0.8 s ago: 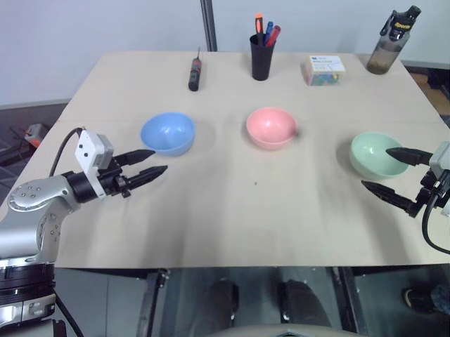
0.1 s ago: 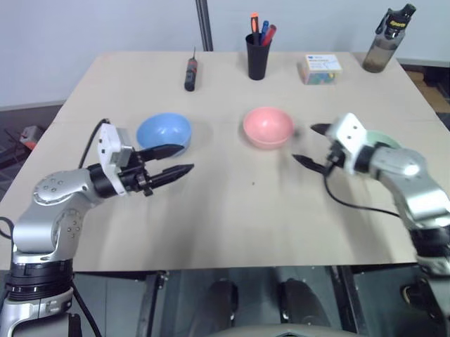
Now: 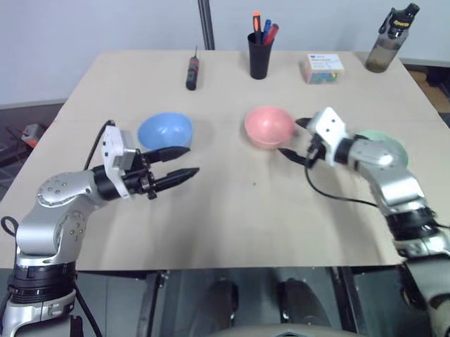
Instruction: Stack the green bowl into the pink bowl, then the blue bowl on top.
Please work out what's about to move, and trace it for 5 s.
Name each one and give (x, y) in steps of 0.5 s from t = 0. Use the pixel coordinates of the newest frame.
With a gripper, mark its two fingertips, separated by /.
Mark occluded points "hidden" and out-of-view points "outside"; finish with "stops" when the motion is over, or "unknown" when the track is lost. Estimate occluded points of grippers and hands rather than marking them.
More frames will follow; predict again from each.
pink bowl: (270, 128) (268, 143) (266, 158) (266, 165) stops
green bowl: (378, 154) (378, 154) (378, 154) (378, 154) (378, 154) (377, 147) (337, 151) (287, 159) (266, 162) stops
left gripper: (191, 149)/(200, 168) (189, 149)/(200, 169) (188, 149)/(200, 169) (198, 146)/(209, 167) (217, 144)/(225, 166) (215, 144)/(223, 165) (195, 138)/(208, 157) (172, 131)/(189, 146) (165, 134)/(179, 148) (165, 134)/(180, 149) (171, 126)/(190, 144)
right gripper: (295, 121)/(278, 149) (280, 146)/(269, 166) (265, 171)/(260, 184) (260, 170)/(254, 197) (342, 154)/(320, 170) (361, 150)/(350, 157) (325, 145)/(316, 160) (280, 140)/(270, 164) (270, 130)/(258, 161) (287, 127)/(273, 158) (309, 132)/(292, 162)

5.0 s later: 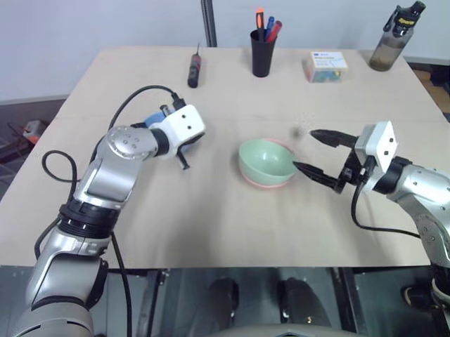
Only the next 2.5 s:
blue bowl: (169, 133) (167, 134) (168, 127) (224, 110) (263, 123) (268, 155)
left gripper: (171, 126)/(190, 144) (168, 136)/(180, 149) (170, 138)/(176, 147) (223, 134)/(229, 142) (241, 123)/(249, 140) (209, 124)/(224, 156)
right gripper: (309, 132)/(292, 162) (312, 133)/(294, 162) (319, 136)/(301, 165) (359, 153)/(337, 179) (379, 166)/(357, 192) (380, 172)/(361, 199)

